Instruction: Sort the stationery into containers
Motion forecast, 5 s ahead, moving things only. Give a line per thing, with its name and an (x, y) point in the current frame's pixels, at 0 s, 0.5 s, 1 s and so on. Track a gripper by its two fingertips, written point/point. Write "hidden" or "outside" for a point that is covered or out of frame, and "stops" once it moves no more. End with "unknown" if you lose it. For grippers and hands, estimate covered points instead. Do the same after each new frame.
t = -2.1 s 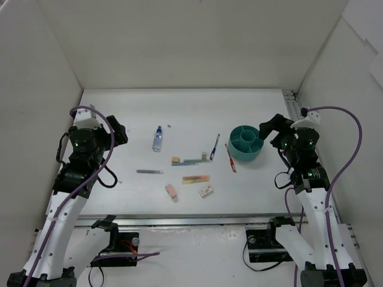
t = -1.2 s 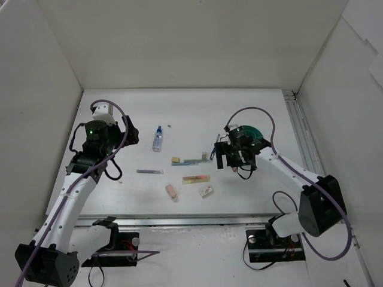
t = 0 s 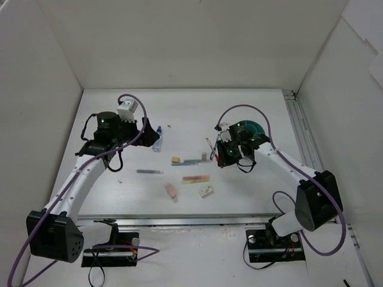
red pen: (214, 153) (192, 161) (190, 160) (192, 155) (193, 151) (193, 139) (194, 124) (191, 119) (190, 120) (189, 122) (217, 127)
robot's left gripper: (142, 133)/(159, 135) (177, 141)/(184, 150) (188, 155)/(188, 162) (192, 159)/(192, 161) (193, 158)/(193, 158) (189, 145)/(190, 146) (190, 133)/(190, 133) (188, 131)/(188, 131) (187, 131)/(187, 132) (188, 135)/(188, 135) (181, 132)/(192, 141)
robot's right gripper: (219, 166)/(219, 166) (205, 170)/(205, 169) (205, 168)/(205, 167) (207, 159)/(207, 158) (208, 159)/(208, 151) (210, 141)/(228, 127) (194, 127)/(207, 133) (188, 125)/(198, 130) (193, 119)/(202, 122) (189, 113)/(190, 113) (211, 108)/(212, 108)

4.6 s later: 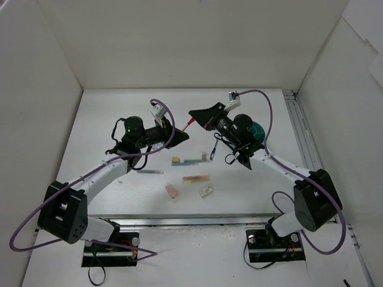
red pen: (189, 123) (221, 128) (244, 132) hidden hidden hidden hidden hidden hidden (236, 138) (236, 138)
blue pen: (215, 147) (215, 147) (215, 147) (215, 147) (215, 147) (215, 147) (215, 147) hidden hidden (205, 138) (208, 127)
robot's left gripper: (188, 135)/(189, 135) (179, 132)/(191, 141) (155, 129)/(173, 136) (156, 133)/(173, 139) (155, 134)/(173, 141) (151, 137)/(169, 145) (145, 139)/(164, 146) (141, 142)/(160, 149) (140, 143)/(159, 149) (139, 144)/(159, 149) (134, 140)/(155, 145)
robot's right gripper: (189, 113)/(190, 113) (215, 107)/(216, 107) (250, 119)/(251, 119) (251, 121)/(252, 121) (229, 133)/(248, 125) (219, 135)/(222, 113) (223, 155)/(213, 139) (217, 160)/(209, 150) (213, 155)/(211, 153) (208, 149)/(208, 149) (192, 131)/(192, 130)

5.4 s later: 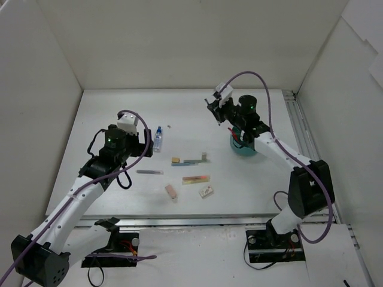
blue pen: (212, 112) (237, 117) (239, 129) (235, 135) stops
robot's left gripper: (130, 139)/(152, 141) (130, 143)/(151, 143) (127, 158)/(147, 152) (129, 175)/(146, 163) (141, 158)/(158, 163) (145, 165)/(161, 171) (151, 167)/(166, 174) (153, 169)/(168, 174) (157, 171)/(165, 173) (159, 171)/(162, 172) (135, 166)/(155, 169)
robot's right gripper: (206, 107)/(207, 106) (235, 111)/(236, 111) (236, 124)/(237, 124) (232, 130)/(249, 122) (221, 137)/(237, 124) (219, 141)/(233, 127) (219, 142)/(234, 128) (220, 141)/(234, 127) (220, 140)/(235, 126) (219, 140)/(234, 127) (216, 140)/(231, 127)

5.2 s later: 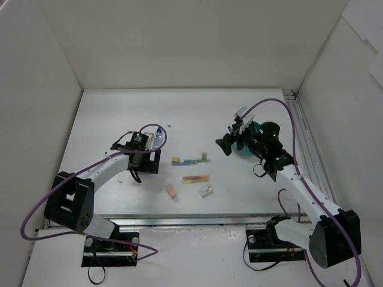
purple highlighter: hidden (145, 172) (147, 173) (161, 157) (191, 134) (196, 136) (192, 139) (188, 140) (186, 131) (186, 127) (192, 120)
robot's left gripper: (136, 169)/(156, 172) (139, 170)/(158, 174) (149, 170)/(149, 170) (163, 148)/(163, 148) (199, 130)/(199, 130) (202, 129)/(202, 129) (187, 121)/(201, 136) (172, 137)/(188, 149) (177, 119)/(189, 130) (183, 124)/(190, 133) (185, 130)/(185, 130)
robot's right gripper: (216, 141)/(230, 127) (216, 140)/(230, 126) (216, 139)/(231, 125) (221, 133)/(239, 123) (205, 132)/(219, 124) (198, 129)/(201, 128) (211, 120)/(211, 120) (227, 116)/(227, 116) (228, 125)/(228, 125) (228, 127)/(238, 124) (234, 130)/(248, 127)

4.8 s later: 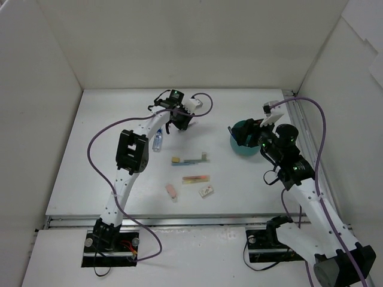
blue pen: (235, 135) (235, 135) (235, 135) (235, 135) (235, 136) (238, 139) (242, 142) (242, 142) (242, 142) (242, 142) hidden
purple highlighter: (186, 126) (198, 113) (214, 103) (241, 105) (242, 110) (240, 118) (240, 123) (239, 126) (236, 133) stops
robot's left gripper: (185, 128)/(186, 128) (186, 133)/(186, 133) (214, 99)/(214, 100) (238, 108)/(238, 108) (241, 113)/(242, 113) (240, 121)/(240, 121) (239, 126)/(240, 126) (239, 128)/(241, 129) (236, 129)/(242, 133) (208, 107)/(219, 116) (154, 136)/(173, 139)
robot's right gripper: (233, 129)/(244, 126) (233, 131)/(250, 128) (240, 129)/(259, 130) (272, 132)/(292, 141) (273, 137)/(294, 147) (273, 138)/(293, 147) (272, 138)/(292, 148) (271, 138)/(292, 148) (269, 139)/(289, 147) (246, 142)/(267, 142) (191, 166)/(202, 150)

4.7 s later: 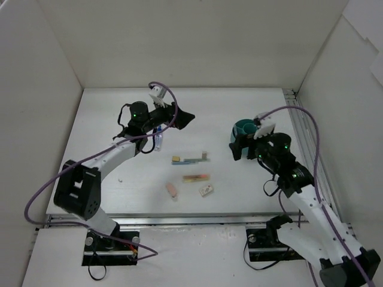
yellow highlighter: (196, 181) (196, 181) (196, 181) (196, 181) (196, 181) hidden hidden (229, 121) (235, 125) (238, 131) (240, 134)
orange highlighter: (196, 178) (196, 178) (196, 178) hidden hidden hidden hidden (194, 166) stops
robot's left gripper: (183, 111)/(196, 117) (142, 146)/(162, 147) (135, 158)/(156, 158) (134, 158)/(155, 158) (133, 160)/(154, 159) (131, 160)/(152, 159) (133, 159)/(154, 159) (141, 154)/(161, 156) (151, 153)/(169, 159) (160, 153)/(177, 162) (186, 157)/(197, 172)
robot's right gripper: (229, 146)/(248, 139) (187, 173)/(196, 156) (187, 189)/(193, 171) (187, 197)/(191, 180) (188, 190)/(192, 180) (188, 177)/(189, 176) (195, 146)/(195, 146) (230, 115)/(231, 115) (232, 124)/(233, 123) (232, 126)/(239, 124) (236, 119)/(256, 114)

